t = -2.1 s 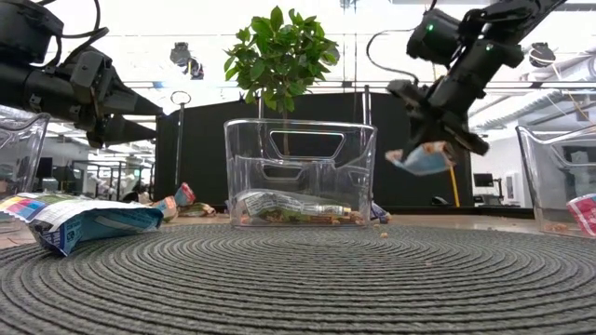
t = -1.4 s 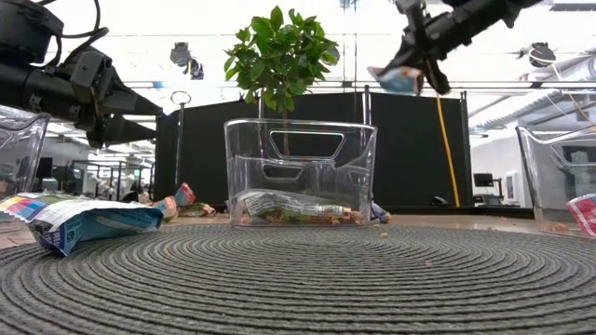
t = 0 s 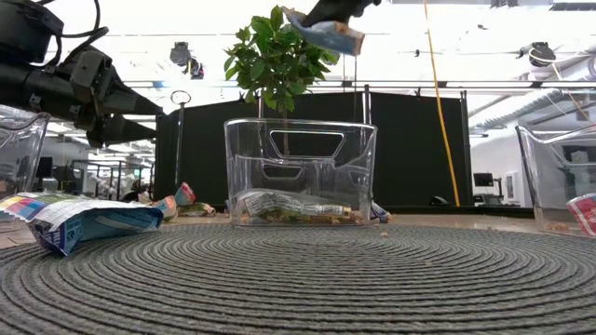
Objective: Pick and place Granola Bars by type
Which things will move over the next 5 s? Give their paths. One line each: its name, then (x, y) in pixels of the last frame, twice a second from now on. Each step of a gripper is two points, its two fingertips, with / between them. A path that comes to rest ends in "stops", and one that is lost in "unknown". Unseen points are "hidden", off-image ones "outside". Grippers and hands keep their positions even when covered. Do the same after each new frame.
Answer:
blue and orange granola bar: (323, 33) (310, 61) (301, 95) (298, 138) (295, 177) (294, 195) stops
robot's left gripper: (159, 134)/(162, 112) (159, 134)/(162, 112) (159, 134)/(162, 112) (159, 134)/(162, 112) (159, 134)/(162, 112) (159, 134)/(162, 112) (159, 134)/(162, 112) (159, 134)/(162, 112) (159, 134)/(162, 112) (159, 135)/(163, 110) (165, 100)/(163, 73)
robot's right gripper: (303, 20)/(303, 20) (292, 49)/(292, 49) (277, 78)/(277, 78) (277, 122)/(277, 122) (277, 171)/(277, 171) (276, 199)/(276, 199) (277, 196)/(275, 194) (276, 183)/(274, 179) (263, 104)/(267, 107) (243, 41)/(254, 54) (242, 25)/(254, 41)

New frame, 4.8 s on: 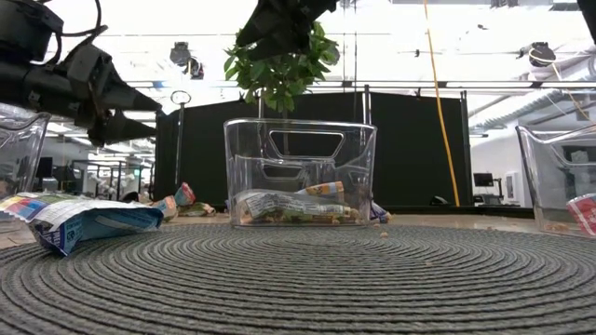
robot's left gripper: (161, 129)/(162, 104) (163, 76)/(167, 51) (168, 74)/(191, 49) (170, 81)/(203, 61) (132, 76)/(172, 74) (149, 110)/(187, 111) (154, 133)/(191, 138) (153, 158)/(192, 160) (160, 182)/(200, 179) (168, 199)/(203, 196) (166, 204)/(196, 202)
robot's right gripper: (240, 37)/(252, 51) outside outside outside outside stops

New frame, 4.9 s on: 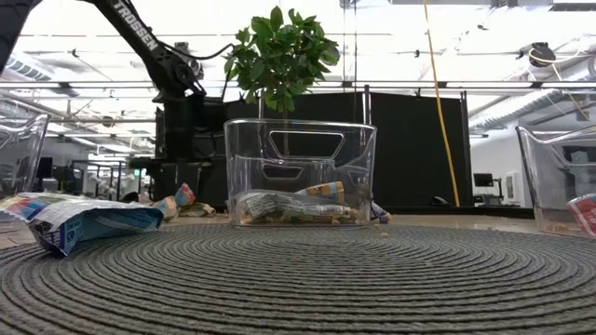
blue and red granola bar: (183, 197) (183, 197) (183, 197) (183, 197) (182, 191) (172, 147) (177, 56) hidden hidden hidden hidden
robot's left gripper: (166, 204)/(196, 202) (165, 212)/(196, 211) (166, 214)/(193, 214) (177, 214)/(184, 214) (180, 213)/(182, 213) (170, 162)/(172, 162) (194, 66)/(195, 65) outside outside outside outside

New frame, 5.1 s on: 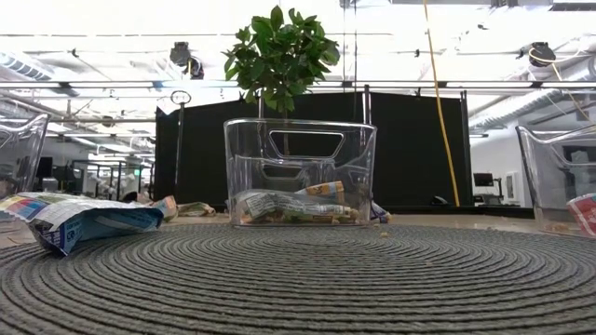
blue and red granola bar: hidden hidden hidden hidden hidden hidden hidden hidden hidden (587, 43) (590, 100)

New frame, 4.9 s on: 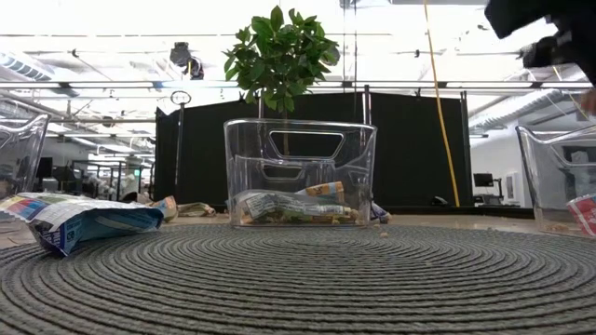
robot's left gripper: outside outside outside outside outside outside outside outside (161, 29)/outside (123, 81)/(155, 71) (80, 102)/(117, 111)
robot's right gripper: outside outside outside outside outside outside outside/(581, 86) outside/(437, 12) outside outside outside

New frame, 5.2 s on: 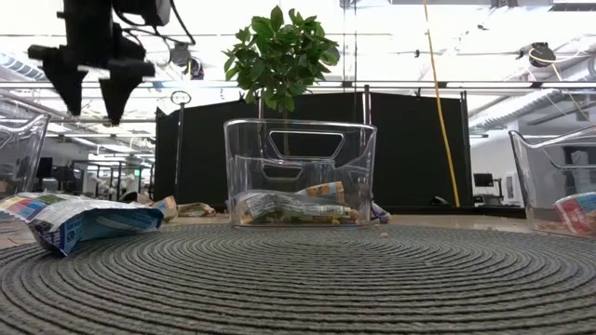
robot's left gripper: (73, 117)/(111, 127) (53, 146)/(96, 161) (58, 158)/(98, 176) (56, 172)/(95, 193) (32, 188)/(75, 210) (31, 201)/(76, 221) (40, 207)/(82, 224) (44, 212)/(82, 224) (66, 220)/(82, 224) (77, 222)/(80, 222) (151, 165)/(153, 165)

